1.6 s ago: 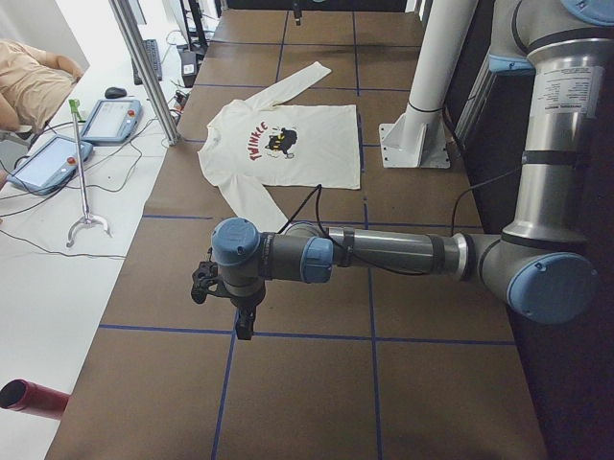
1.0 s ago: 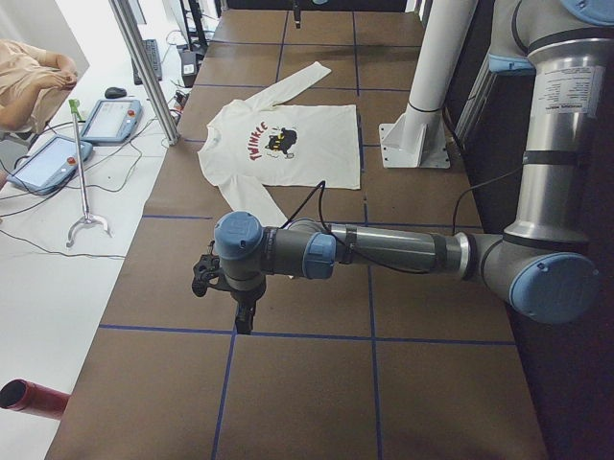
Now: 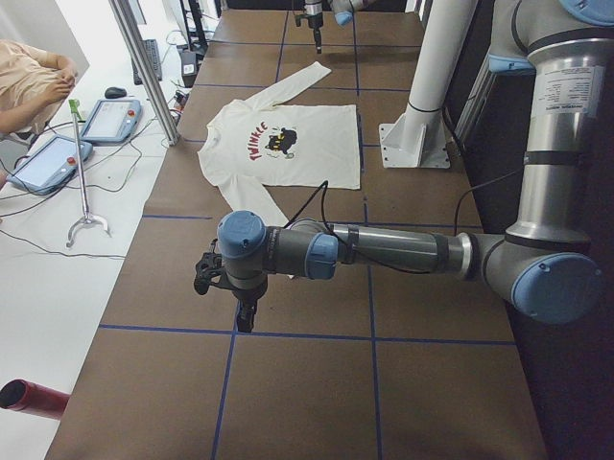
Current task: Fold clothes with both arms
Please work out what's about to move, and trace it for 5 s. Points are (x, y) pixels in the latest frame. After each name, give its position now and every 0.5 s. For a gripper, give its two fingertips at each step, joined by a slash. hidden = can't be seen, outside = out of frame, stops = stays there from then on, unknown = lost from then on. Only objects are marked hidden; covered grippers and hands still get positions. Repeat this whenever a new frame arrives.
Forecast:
robot's left gripper: (249, 326)/(257, 292) (250, 327)/(258, 293) (250, 327)/(257, 293) (250, 327)/(257, 292) (250, 327)/(257, 292) (248, 323)/(256, 289) (243, 318)/(253, 284) (240, 315)/(251, 282) (241, 311)/(252, 278) (255, 291)/(263, 260) (276, 280)/(279, 254)
robot's right gripper: (319, 54)/(318, 49) (316, 62)/(317, 56) (316, 64)/(317, 60) (315, 66)/(316, 63) (316, 64)/(316, 64) (299, 67)/(299, 67) (274, 98)/(274, 98) (269, 152)/(269, 152) (273, 170)/(274, 170) (256, 162)/(265, 157) (257, 126)/(266, 123)

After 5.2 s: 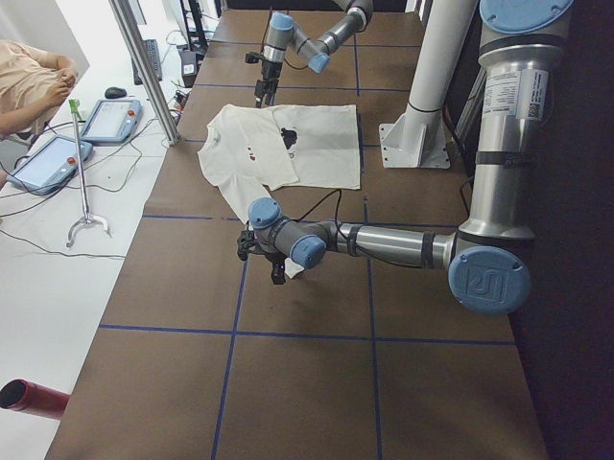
robot's left gripper: (282, 282)/(285, 256) (288, 282)/(291, 263) (290, 281)/(293, 266) (290, 281)/(293, 266) (290, 280)/(292, 266) (290, 277)/(291, 271) (289, 252)/(289, 252) (272, 171)/(272, 170) (264, 106)/(264, 106) (274, 101)/(274, 101) (278, 98)/(278, 98)
robot's right gripper: (257, 109)/(266, 107) (260, 96)/(267, 93) (260, 95)/(267, 92) (261, 95)/(267, 92) (261, 95)/(268, 92) (261, 96)/(268, 93) (261, 95)/(268, 92) (263, 77)/(270, 75) (278, 53)/(284, 51) (281, 47)/(287, 45) (284, 46)/(289, 44)

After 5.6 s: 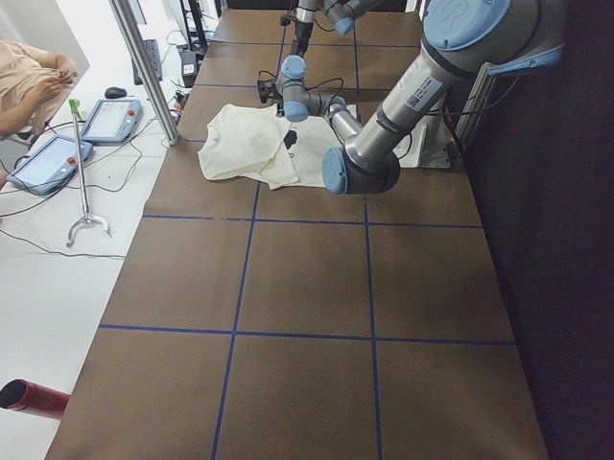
robot's left gripper: (277, 114)/(275, 102) (292, 134)/(290, 123) (297, 146)/(294, 135) (297, 151)/(294, 137) (297, 152)/(294, 138) (297, 154)/(294, 140) (304, 153)/(300, 140) (345, 175)/(338, 163) (361, 185)/(354, 175) (361, 190)/(354, 180) (362, 190)/(356, 183)
robot's right gripper: (291, 64)/(298, 61) (321, 96)/(328, 93) (352, 111)/(357, 106) (352, 113)/(358, 107) (351, 111)/(355, 107) (351, 108)/(351, 108) stops

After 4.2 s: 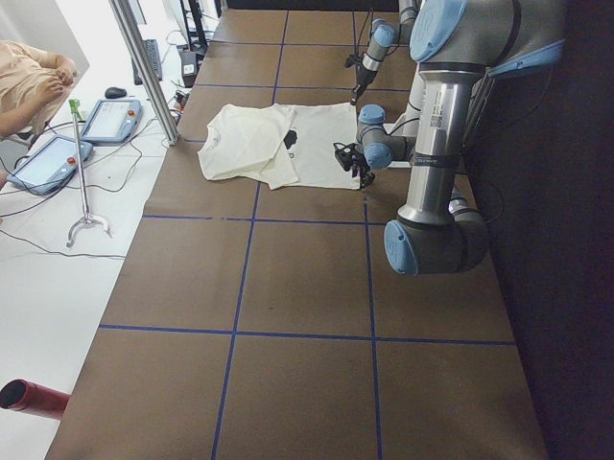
cream long-sleeved shirt: (280, 145) (280, 144) (280, 144) (281, 144) (285, 146) (282, 148) (268, 149) (264, 149) (260, 150) stops
robot's left gripper: (361, 187)/(354, 177) (361, 191)/(355, 181) (361, 188)/(358, 184) (367, 174)/(367, 173) (380, 160)/(380, 160) (327, 161)/(327, 161) (271, 177)/(271, 177) (245, 183)/(245, 183) (238, 191)/(238, 191) (234, 190)/(234, 189) (232, 188)/(231, 184)
robot's right gripper: (351, 106)/(351, 105) (351, 105)/(352, 105) (351, 105)/(351, 105) (352, 103)/(352, 103) (361, 91)/(361, 90) (324, 96)/(324, 96) (275, 100)/(275, 100) (250, 102)/(250, 102) (242, 105)/(242, 105) stops

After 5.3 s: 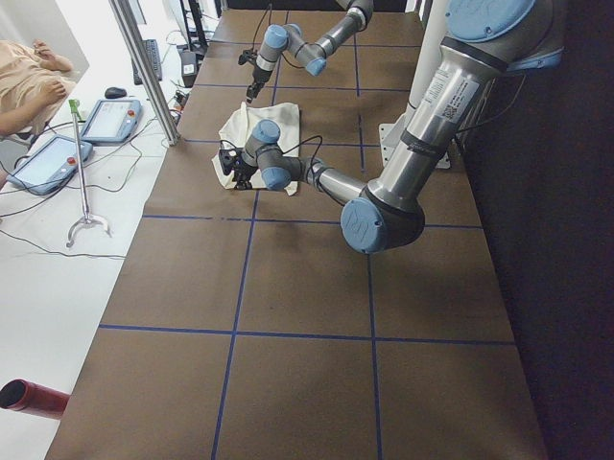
cream long-sleeved shirt: (258, 149) (258, 149) (258, 149) (258, 149) (263, 147) (291, 138) (319, 128) stops
robot's left gripper: (236, 188)/(234, 182) (239, 188)/(237, 180) (239, 187)/(237, 179) (239, 187)/(237, 179) (240, 189)/(237, 181) (240, 187)/(238, 178) (250, 161)/(248, 149) (289, 154)/(282, 136) (315, 167)/(307, 152) (317, 170)/(310, 157) (314, 166)/(311, 161)
robot's right gripper: (248, 103)/(253, 98) (282, 105)/(287, 100) (292, 109)/(298, 104) (295, 111)/(300, 108) (300, 104)/(300, 104) (339, 90)/(339, 90) (389, 95)/(391, 92) (360, 93)/(366, 88) (329, 91)/(337, 87) stops

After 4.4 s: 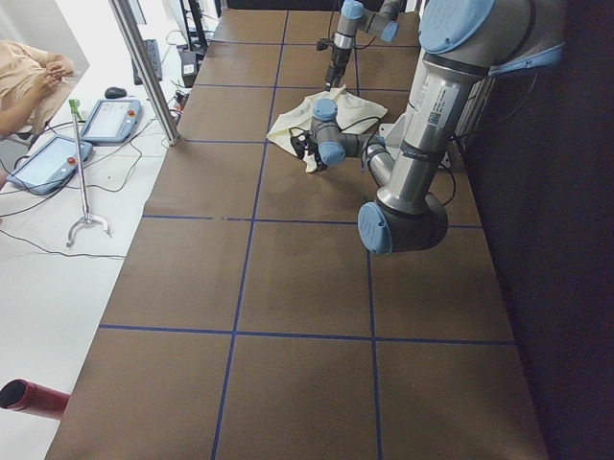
cream long-sleeved shirt: (325, 126) (323, 127) (321, 129) (304, 137) (281, 150) (279, 151) (280, 150) stops
robot's left gripper: (318, 170)/(310, 156) (315, 169)/(311, 161) (304, 163)/(304, 162) (261, 163)/(260, 162) (220, 153)/(219, 151) (244, 156)/(241, 142) stops
robot's right gripper: (327, 92)/(335, 87) (326, 93)/(334, 88) (325, 93)/(333, 88) (321, 93)/(329, 89) (311, 104)/(320, 101) (309, 126)/(314, 116) (315, 138)/(313, 124) (322, 134)/(317, 119) (323, 112)/(317, 98) (319, 110)/(315, 96) (325, 118)/(329, 108)

